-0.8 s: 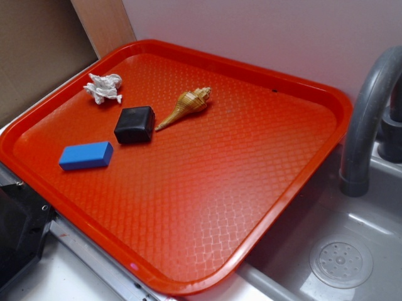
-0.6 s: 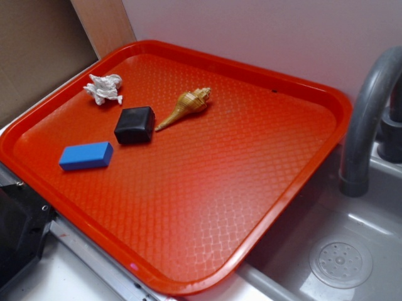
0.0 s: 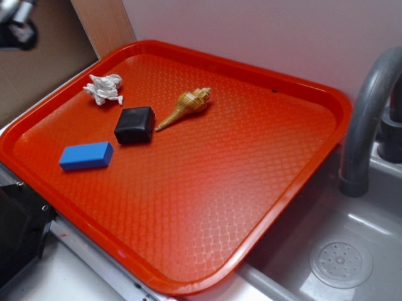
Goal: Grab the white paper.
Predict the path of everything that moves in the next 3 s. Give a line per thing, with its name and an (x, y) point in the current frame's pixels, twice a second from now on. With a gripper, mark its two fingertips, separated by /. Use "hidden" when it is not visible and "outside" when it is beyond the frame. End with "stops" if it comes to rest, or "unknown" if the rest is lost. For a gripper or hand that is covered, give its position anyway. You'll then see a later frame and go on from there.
crumpled white paper: (104, 88) (104, 88) (104, 88) (104, 88) (104, 88) (99, 86) (87, 64)
robot's right gripper: (5, 44)/(51, 44) (54, 69)/(103, 54) (73, 79)/(114, 62) (88, 89)/(126, 74) (99, 98)/(134, 85) (107, 98)/(128, 91) (109, 69)/(129, 70)

